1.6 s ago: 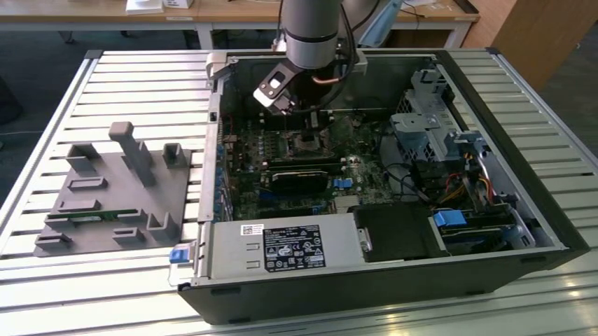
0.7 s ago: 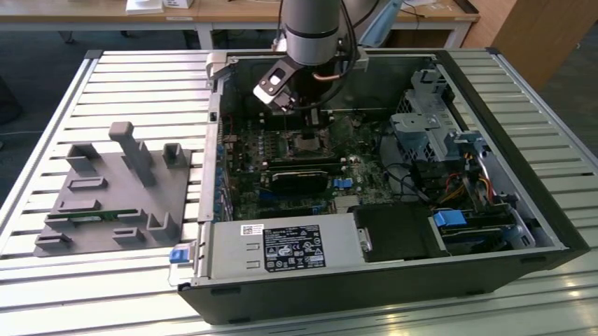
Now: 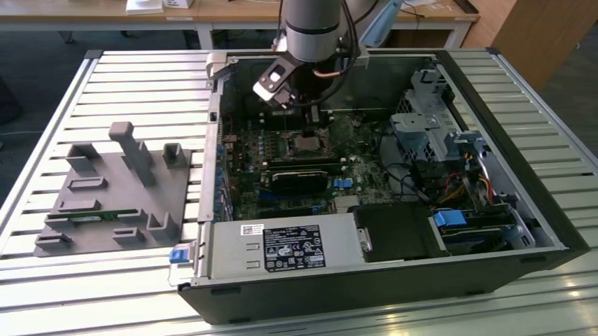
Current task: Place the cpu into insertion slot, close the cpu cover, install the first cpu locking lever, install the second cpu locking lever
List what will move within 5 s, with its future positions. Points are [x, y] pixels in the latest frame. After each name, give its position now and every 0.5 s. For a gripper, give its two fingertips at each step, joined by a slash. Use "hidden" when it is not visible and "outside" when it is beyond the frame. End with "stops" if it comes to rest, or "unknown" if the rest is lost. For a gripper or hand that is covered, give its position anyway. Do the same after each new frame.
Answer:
gripper: [308, 143]/[307, 140] [308, 141]/[307, 139] [308, 141]/[308, 138] [308, 142]/[307, 139] [310, 142]/[309, 139] [313, 141]/[312, 138] [313, 138]/[312, 135] [314, 137]/[314, 134] [320, 137]/[319, 134] [324, 136]/[323, 133] [326, 134]/[325, 131]

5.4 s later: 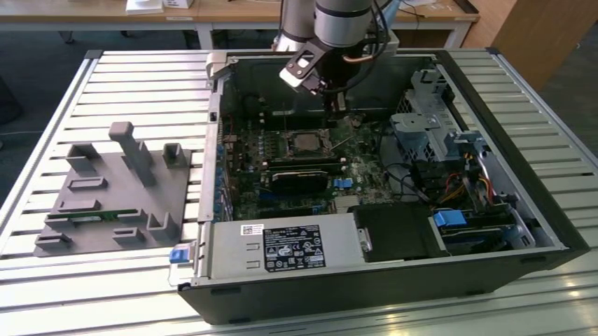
gripper: [330, 134]/[329, 131] [335, 133]/[334, 130] [337, 131]/[337, 128] [341, 130]/[340, 127] [343, 130]/[342, 127] [346, 130]/[345, 127] [348, 130]/[347, 127] [350, 130]/[349, 127] [352, 129]/[351, 126] [355, 129]/[354, 126] [357, 129]/[356, 126]

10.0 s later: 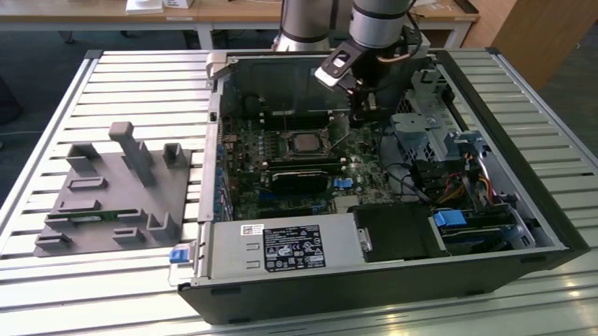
metal cpu socket cover: [337, 131] [334, 130] [331, 129] [328, 129] [326, 129] [317, 134] [306, 142] stops
gripper: [354, 132]/[352, 129] [347, 133]/[346, 130] [342, 133]/[341, 130] [338, 133]/[337, 130] [335, 133]/[334, 131] [333, 134]/[332, 131] [331, 134]/[330, 131] [329, 134]/[328, 132] stops

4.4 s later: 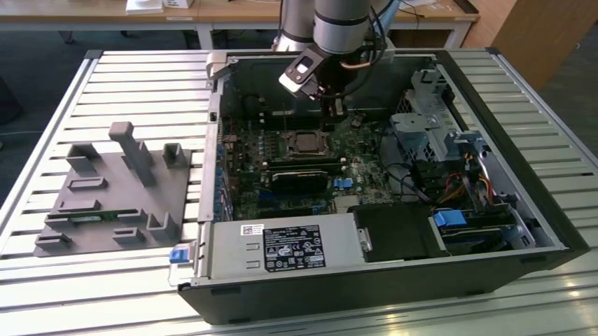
gripper: [327, 137]/[326, 134] [327, 137]/[326, 134] [325, 138]/[325, 135] [322, 139]/[321, 136] [319, 140]/[319, 137] [319, 141]/[318, 138] [315, 143]/[314, 140] [311, 144]/[310, 141] [308, 145]/[307, 142] [303, 146]/[302, 143] [300, 147]/[300, 144]

